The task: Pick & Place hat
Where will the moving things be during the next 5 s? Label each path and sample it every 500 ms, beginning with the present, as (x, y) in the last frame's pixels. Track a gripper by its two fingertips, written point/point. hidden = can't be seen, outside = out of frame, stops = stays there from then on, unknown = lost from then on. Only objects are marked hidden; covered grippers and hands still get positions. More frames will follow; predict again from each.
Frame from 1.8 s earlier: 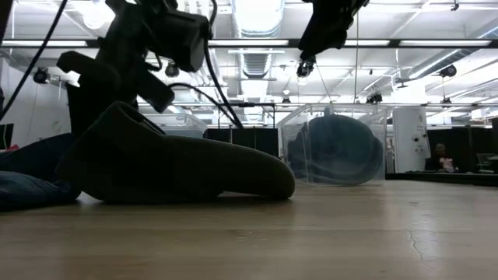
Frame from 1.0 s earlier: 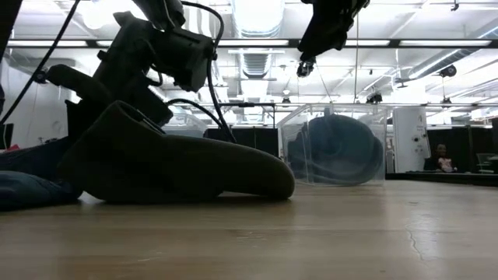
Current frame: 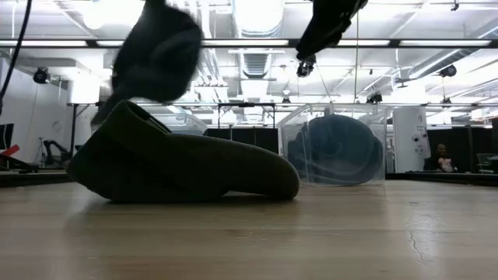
blue denim cap: (154, 59) (185, 31) (216, 3) hidden hidden hidden hidden hidden (407, 2) (386, 7) (366, 11)
robot's left gripper: (165, 18)/(165, 18) outside outside outside outside outside outside outside outside outside outside
robot's right gripper: (298, 50)/(298, 58) (298, 63)/(297, 69) (265, 45)/(265, 45) (248, 41)/(250, 36) (215, 57)/(220, 53) (202, 80)/(205, 75) (219, 46)/(221, 43) outside outside outside outside

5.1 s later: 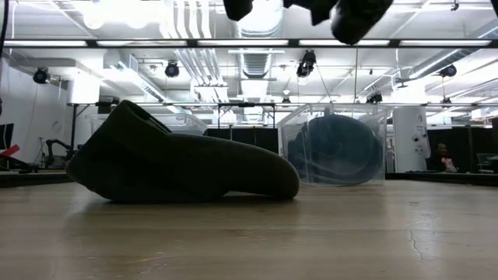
blue denim cap: (362, 12) (359, 9) (356, 6) (352, 2) (337, 4) (322, 7) (314, 32) (317, 85) (321, 119) (324, 128) (324, 128)
robot's right gripper: outside outside outside outside outside outside (338, 29)/(338, 29) (345, 81)/(345, 81) (345, 108)/(346, 108) (344, 100)/(353, 102) (332, 39)/(342, 49)

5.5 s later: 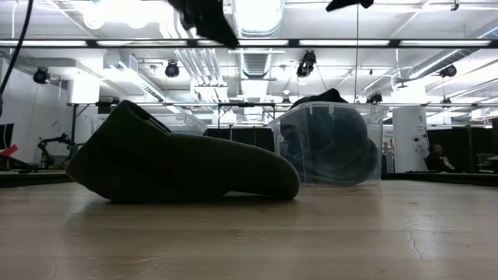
dark green cap: hidden hidden hidden hidden hidden hidden hidden (231, 137) (226, 90) (217, 52) (193, 49)
robot's left gripper: (234, 46)/(238, 44) (241, 108)/(244, 112) (252, 145)/(252, 152) (256, 123)/(258, 129) (242, 148)/(242, 154) (245, 153)/(245, 160) (242, 165)/(242, 166) (247, 118)/(247, 118) (229, 72)/(229, 72) (237, 24)/(237, 24) (207, 40)/(207, 40)
robot's right gripper: outside/(326, 11) (321, 14)/(324, 25) (321, 17)/(324, 27) (320, 15)/(324, 25) (319, 11)/(322, 22) stops

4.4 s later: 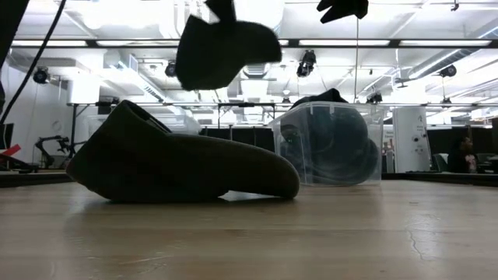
dark green cap: (222, 52) (198, 50) (162, 86) (148, 102) hidden hidden hidden hidden hidden hidden hidden
dark green cap: (173, 162) (173, 162) (173, 162) (173, 162) (173, 162) (173, 162) (173, 162) (173, 162) (173, 162) (177, 162) (184, 163)
robot's left gripper: (233, 35)/(233, 35) (212, 28)/(212, 28) (178, 86)/(178, 86) (164, 100)/(163, 101) (164, 106)/(163, 107) (166, 95)/(162, 101) (178, 83)/(177, 86) (210, 57)/(208, 51) (225, 49)/(221, 37) (212, 120)/(207, 113) (200, 151)/(191, 147)
robot's right gripper: (318, 11)/(321, 22) (318, 11)/(321, 22) (318, 13)/(321, 24) (318, 21)/(320, 31) (318, 21)/(320, 31) (318, 21)/(320, 31) (318, 21)/(320, 31) (318, 21)/(321, 31) (318, 21)/(321, 31) (319, 26)/(321, 36) (319, 33)/(322, 42)

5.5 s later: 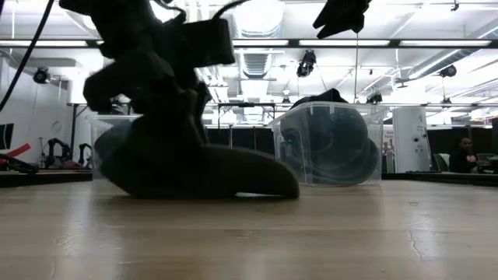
dark green cap: (191, 163) (190, 113) (182, 89) (169, 81) (156, 79) (141, 100) (137, 121) stops
robot's left gripper: (208, 168)/(206, 171) (215, 118)/(215, 118) (201, 47)/(201, 47) (192, 55)/(192, 56) (174, 81)/(174, 81) (155, 101)/(155, 101) (157, 97)/(152, 101) (173, 84)/(171, 89) (226, 37)/(226, 37) (221, 6)/(221, 6) (177, 12)/(177, 12)
robot's right gripper: (314, 27)/(317, 37) (314, 29)/(317, 39) (314, 29)/(317, 39) (314, 30)/(317, 40) (315, 32)/(317, 41) (315, 32)/(318, 42) (315, 32)/(318, 42) (316, 39)/(319, 48) (311, 41)/(311, 41) (329, 9)/(329, 9) (379, 6)/(378, 6)

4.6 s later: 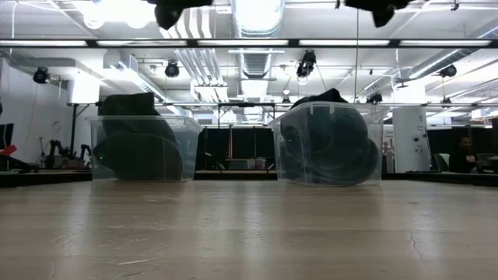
robot's left gripper: (213, 1)/(213, 1) (169, 10)/(169, 10) (149, 33)/(149, 33) (143, 65)/(143, 65) (136, 98)/(136, 98) (126, 126)/(126, 126) stops
robot's right gripper: (340, 4)/(340, 4) (385, 9)/(385, 9) (386, 36)/(386, 36) (388, 58)/(388, 58) (387, 72)/(387, 72) (387, 81)/(387, 81) stops

